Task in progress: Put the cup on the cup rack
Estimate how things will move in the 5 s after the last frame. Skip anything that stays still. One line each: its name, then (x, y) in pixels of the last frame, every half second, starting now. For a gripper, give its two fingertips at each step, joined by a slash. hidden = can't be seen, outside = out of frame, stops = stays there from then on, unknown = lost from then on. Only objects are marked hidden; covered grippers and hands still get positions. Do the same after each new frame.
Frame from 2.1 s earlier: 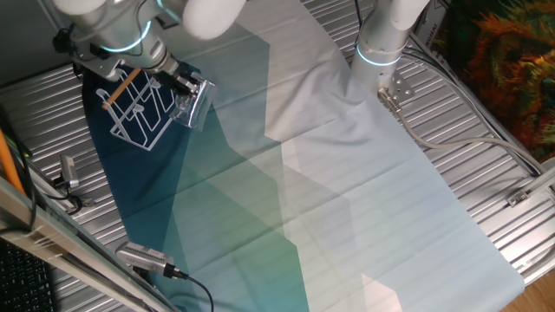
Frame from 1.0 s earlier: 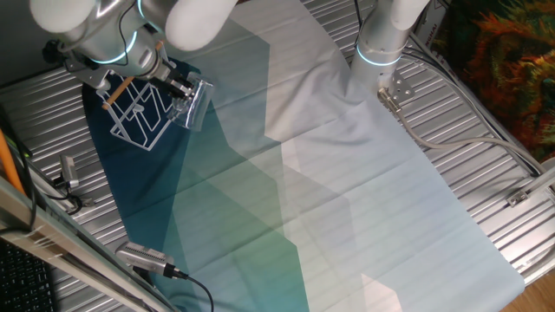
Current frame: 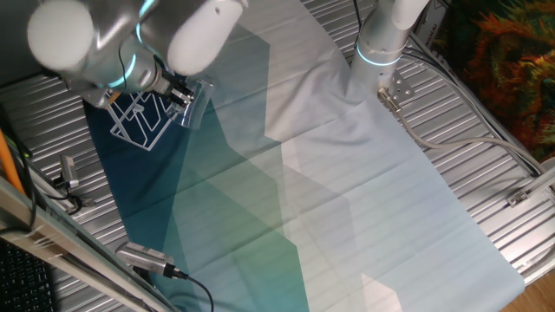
clear plastic cup with handle: (193, 102) (193, 102) (194, 101) (193, 98) (193, 94) (193, 78) (191, 68) (189, 67) (188, 65) (185, 64) (183, 63)
gripper: (186, 96)/(182, 93) (186, 96)/(181, 93) (187, 95)/(182, 92) (185, 92)/(180, 89) (185, 87)/(179, 84) (186, 72)/(180, 69) (184, 62)/(179, 59) (184, 60)/(179, 58) (182, 58)/(176, 56) stops

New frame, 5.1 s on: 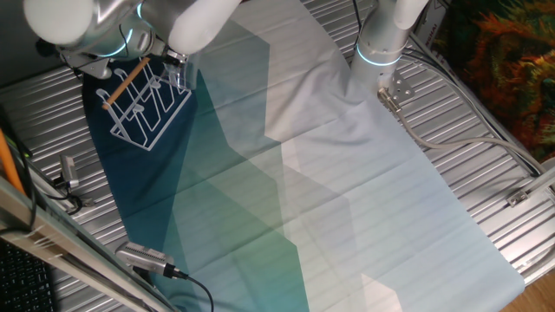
clear plastic cup with handle: (182, 63) (182, 63) (182, 63) (183, 63) (184, 63) (182, 62) (180, 60) (181, 57) (183, 53) (185, 50) (186, 47)
gripper: (178, 57)/(172, 55) (176, 58)/(171, 55) (177, 58)/(172, 55) (177, 58)/(171, 55) (177, 58)/(172, 55) (175, 58)/(170, 55) (172, 59)/(167, 56) (173, 52)/(168, 49) (176, 49)/(171, 46) (179, 44)/(174, 41) (180, 39)/(175, 36)

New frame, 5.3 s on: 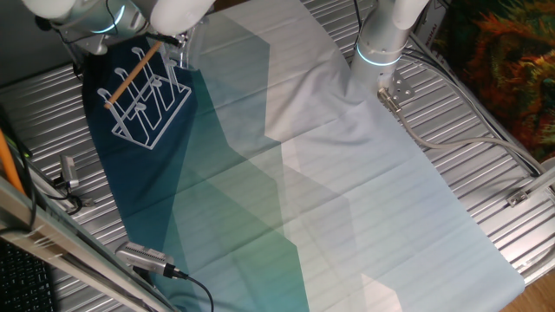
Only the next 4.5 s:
clear plastic cup with handle: (186, 45) (183, 46) (179, 48) (177, 49) (175, 51) (173, 54) (172, 57) (170, 59) (169, 62) (168, 63)
gripper: (181, 38)/(176, 35) (178, 40)/(173, 37) (176, 41)/(171, 38) (173, 42)/(168, 40) (170, 45)/(165, 42) (168, 47)/(162, 45) (166, 51)/(160, 49) (165, 53)/(160, 51) stops

